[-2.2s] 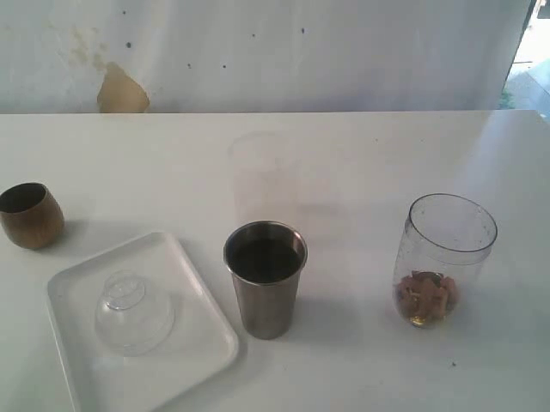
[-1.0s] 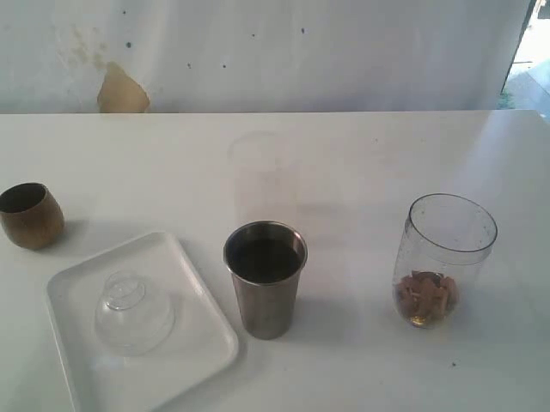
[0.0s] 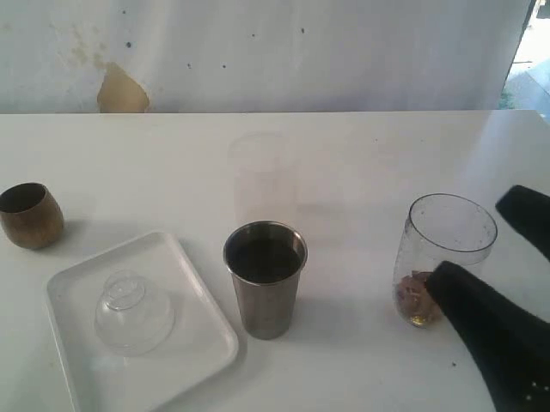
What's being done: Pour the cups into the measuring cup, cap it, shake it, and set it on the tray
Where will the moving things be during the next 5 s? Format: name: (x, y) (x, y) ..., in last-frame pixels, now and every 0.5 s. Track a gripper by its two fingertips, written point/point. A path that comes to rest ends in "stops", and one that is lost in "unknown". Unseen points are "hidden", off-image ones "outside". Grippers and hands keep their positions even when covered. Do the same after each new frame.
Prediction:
stainless steel cup: (266, 278) (266, 278) (266, 278) (266, 278) (265, 275) (265, 270) stops
clear measuring cup with brown pieces: (442, 260) (442, 260) (442, 260) (442, 260) (449, 257) (461, 251) stops
robot's right gripper: (430, 273)/(493, 202) (315, 274)/(360, 209) (280, 241)/(342, 183) (264, 276)/(321, 218) (267, 293)/(321, 233) (283, 286)/(342, 238) (264, 307)/(316, 249) (252, 298)/(301, 245) (242, 292)/(289, 240) (235, 292)/(279, 239) (227, 297)/(269, 241)

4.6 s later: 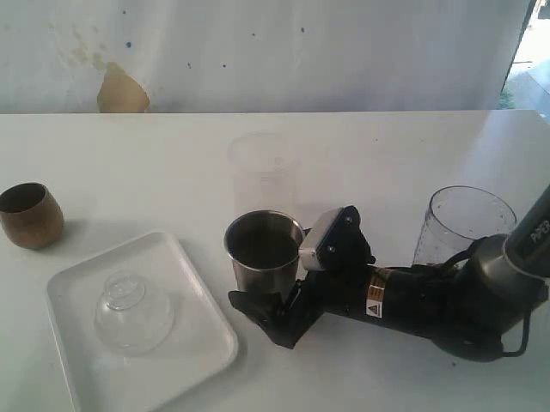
stainless steel cup: (265, 267) (265, 267) (265, 267) (266, 265) (280, 178) (408, 77) (514, 75) (529, 108) (525, 143) (510, 159) (503, 164)
robot's right gripper: (232, 296)/(275, 242) (227, 298)/(268, 242) (226, 298)/(267, 241) (231, 286)/(261, 248) (234, 221)/(270, 176) (365, 75)/(423, 45) (471, 73)/(535, 60) (509, 107)/outside (484, 141)/(538, 133) (468, 158)/(519, 151) (458, 164)/(505, 158)

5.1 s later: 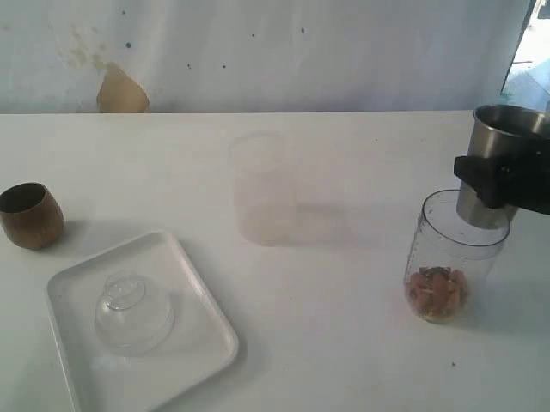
stainless steel cup: (502, 165) (526, 165) (523, 183) (519, 193) (514, 196) (508, 196) (501, 190) (494, 184) (483, 184) (476, 184) (477, 176)
clear measuring cup with brown pieces: (454, 256) (454, 256) (440, 262) (430, 267) (424, 268) (415, 269) (406, 270) (397, 271) (391, 272) stops
robot's right gripper: (456, 163)/(504, 156) (481, 164)/(536, 154) (482, 187)/(540, 179) (471, 188)/(527, 180) (459, 188)/(512, 176) (458, 195)/(511, 182) (432, 204)/(482, 187) (434, 192)/(486, 174) (437, 199)/(489, 163) (432, 194)/(480, 157) (432, 195)/(480, 153)

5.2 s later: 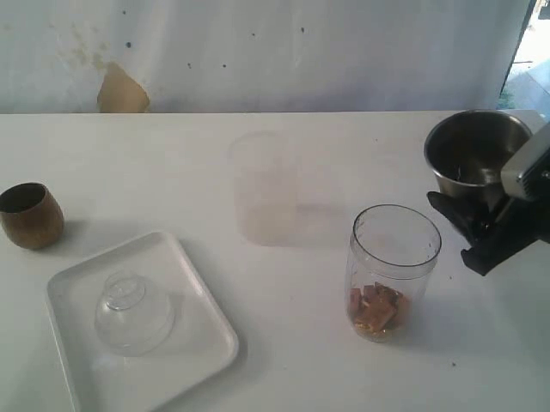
stainless steel cup: (477, 173) (473, 168) (472, 165) (468, 162) (472, 143) (464, 152) (462, 153) (460, 154) (457, 155) stops
robot's right gripper: (432, 194)/(478, 150) (433, 197)/(477, 146) (434, 198)/(475, 142) (433, 193)/(471, 133) (441, 175)/(479, 114) (438, 183)/(471, 122) (437, 181)/(468, 118) (439, 181)/(467, 117) (440, 177)/(466, 112) (433, 180)/(452, 114) (434, 176)/(460, 112)

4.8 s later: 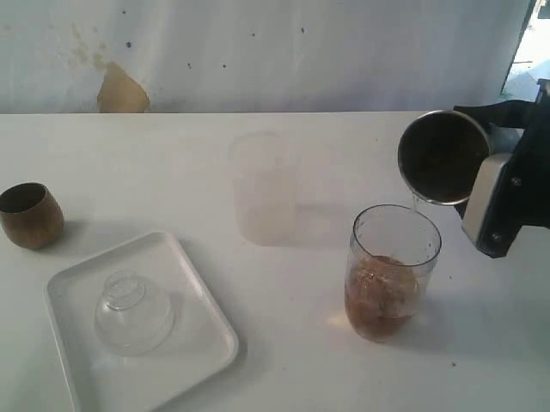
stainless steel cup: (451, 157) (458, 158) (435, 160) (379, 170) (360, 179) stops
robot's right gripper: (437, 177)/(457, 111) (438, 150)/(490, 105) (398, 161)/(438, 145) (349, 178)/(381, 159) (332, 183)/(361, 165) (329, 190)/(357, 172) (324, 203)/(362, 177) (325, 192)/(364, 163) (328, 193)/(368, 162) (328, 179)/(370, 149) (329, 159)/(372, 128)

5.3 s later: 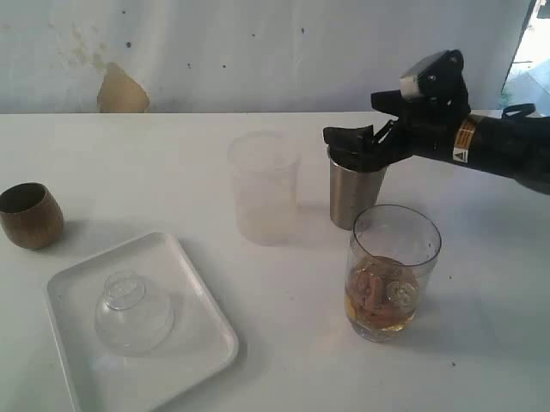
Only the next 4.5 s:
robot's right gripper: (327, 133)/(371, 101) (336, 36)/(390, 8) outside outside (283, 3)/(299, 0) (174, 8)/outside (142, 183)/(179, 147) (112, 300)/(155, 251) (82, 296)/(133, 249) (93, 303)/(141, 265)

